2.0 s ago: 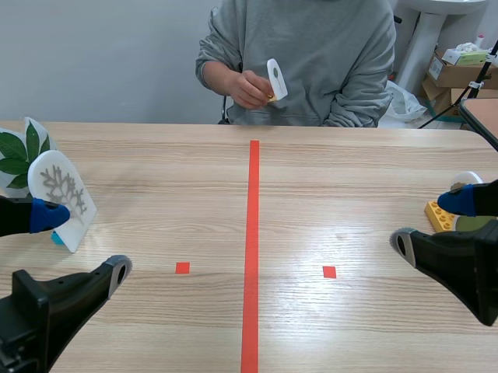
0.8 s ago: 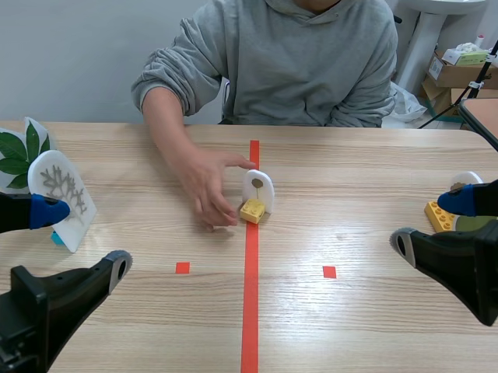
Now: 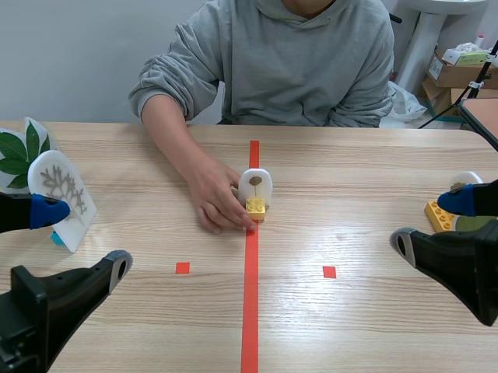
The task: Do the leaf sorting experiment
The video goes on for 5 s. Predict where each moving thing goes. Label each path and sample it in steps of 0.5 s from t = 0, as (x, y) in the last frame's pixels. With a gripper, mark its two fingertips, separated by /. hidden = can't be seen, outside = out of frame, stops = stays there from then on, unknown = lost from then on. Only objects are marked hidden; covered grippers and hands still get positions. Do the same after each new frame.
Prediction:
robot's right gripper: (394, 230)/(437, 197) (394, 230)/(437, 197) (394, 230)/(437, 197) (401, 240)/(445, 202) (408, 205)/(451, 175) (356, 192)/(387, 159) (300, 176)/(328, 145) (250, 173)/(279, 144) (240, 188)/(270, 161) (244, 198)/(269, 176) (245, 192)/(268, 171)

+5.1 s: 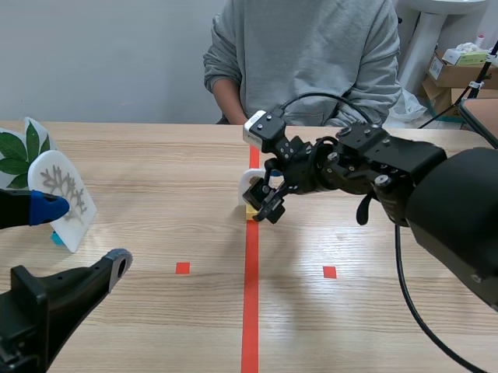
small round-leaf card on yellow brick: (255, 194) (255, 193) (253, 193) (257, 187) (294, 160) (375, 156) (409, 184) (419, 193) (422, 197) stops
robot's right gripper: (244, 188)/(266, 167) (248, 177)/(263, 162) (254, 176)/(256, 174) (254, 174)/(256, 172) (291, 140)/(294, 139) (397, 142)/(400, 142) (426, 170)/(429, 171) (420, 168)/(438, 170) (409, 163)/(449, 168) (404, 139)/(446, 144) (405, 124)/(451, 117)

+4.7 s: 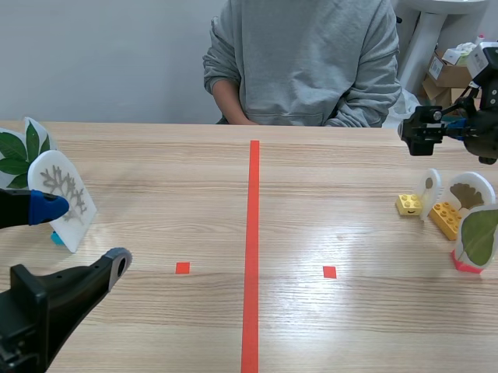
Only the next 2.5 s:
robot's left gripper: (77, 214)/(130, 256) (77, 212)/(130, 254) (76, 192)/(131, 233) (73, 201)/(127, 234) (70, 211)/(123, 246) (70, 211)/(123, 246)
robot's right gripper: (403, 121)/(446, 122) (403, 123)/(450, 111) (370, 156)/(413, 127) (425, 206)/(464, 184) (439, 240)/(479, 214) (438, 230)/(479, 204)

